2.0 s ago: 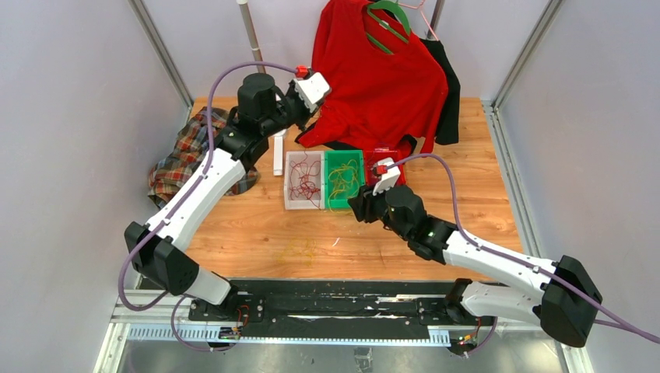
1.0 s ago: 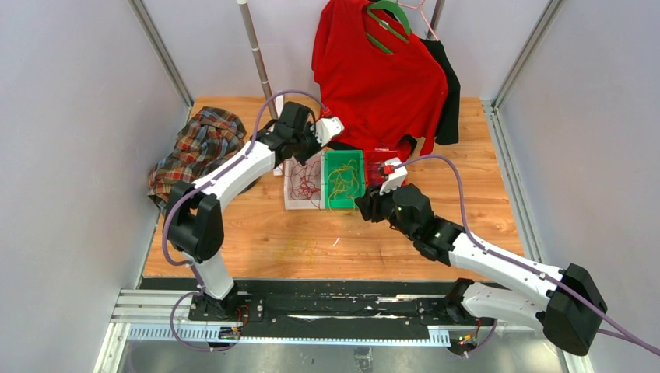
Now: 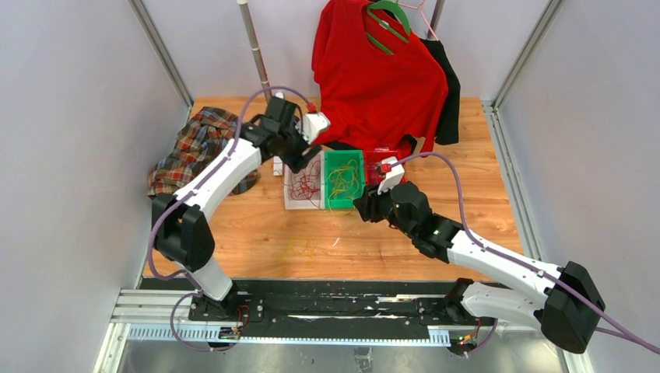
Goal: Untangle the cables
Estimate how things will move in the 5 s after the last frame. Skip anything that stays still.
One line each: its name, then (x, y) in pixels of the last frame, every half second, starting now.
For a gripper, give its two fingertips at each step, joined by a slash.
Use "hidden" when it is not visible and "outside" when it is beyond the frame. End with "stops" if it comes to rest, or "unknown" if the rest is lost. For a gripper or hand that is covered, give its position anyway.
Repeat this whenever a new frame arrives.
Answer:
yellow cable: (298, 250) (298, 250) (298, 250) (298, 250) (298, 250) (298, 250) (300, 245) (304, 237) (307, 229) (298, 216) (300, 208)
robot's left gripper: (292, 149)/(305, 165) (254, 158)/(271, 171) (253, 172)/(271, 186) (265, 192)/(275, 210) (260, 189)/(272, 209) (258, 180)/(271, 201) (269, 194)/(275, 212) (288, 214)/(289, 228) (288, 211)/(288, 211) (288, 202)/(288, 202) (286, 198)/(286, 198)
robot's right gripper: (355, 200)/(365, 196) (318, 224)/(332, 212) (303, 254)/(308, 247) (308, 231)/(308, 231) (303, 251)/(312, 238) (299, 246)/(300, 243) (295, 226)/(296, 225) (294, 219)/(294, 218) (301, 218)/(303, 214) (304, 215)/(312, 204) (301, 215)/(309, 204)

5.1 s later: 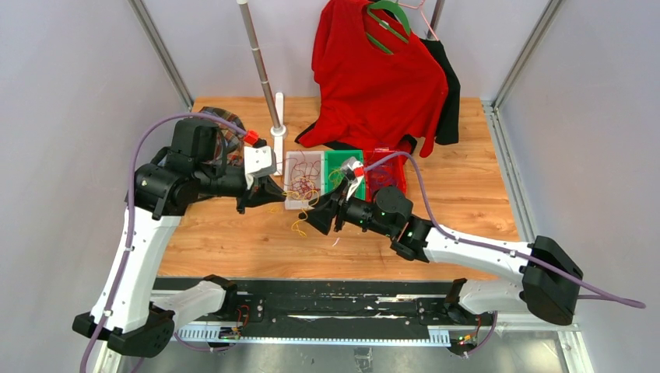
yellow cable: (300, 207) (299, 204) (300, 196) (303, 194) (316, 189) (335, 178) (347, 169) (346, 175) stops
robot's left gripper: (286, 198)/(286, 198) (283, 194)/(283, 194) (283, 195)/(283, 195) (284, 192)/(284, 192) (288, 187)/(288, 187) (321, 168)/(321, 168) (342, 150)/(342, 150) (344, 156)/(346, 159) (332, 144)/(348, 168) (236, 143)/(264, 155) (244, 186)/(269, 193)
robot's right gripper: (299, 214)/(308, 203) (308, 217)/(317, 204) (297, 212)/(308, 196) (303, 212)/(305, 210) (345, 201)/(347, 200) (374, 180)/(395, 177) (396, 176)/(420, 174) (400, 176)/(423, 175) (402, 168)/(427, 168) (456, 191)/(481, 200) (471, 200)/(492, 212)

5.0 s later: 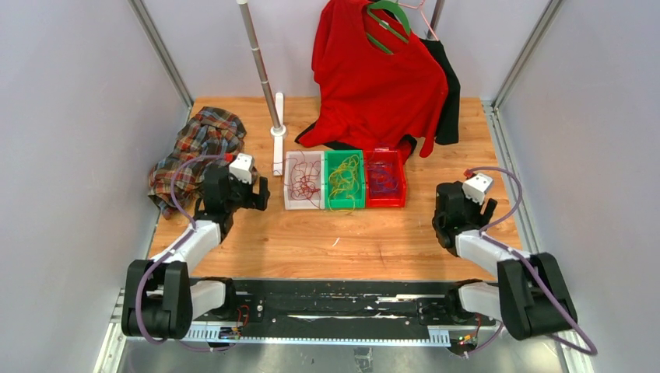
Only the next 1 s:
robot's right gripper: (472, 201)/(493, 213) (461, 191)/(483, 200) (444, 190)/(469, 194)

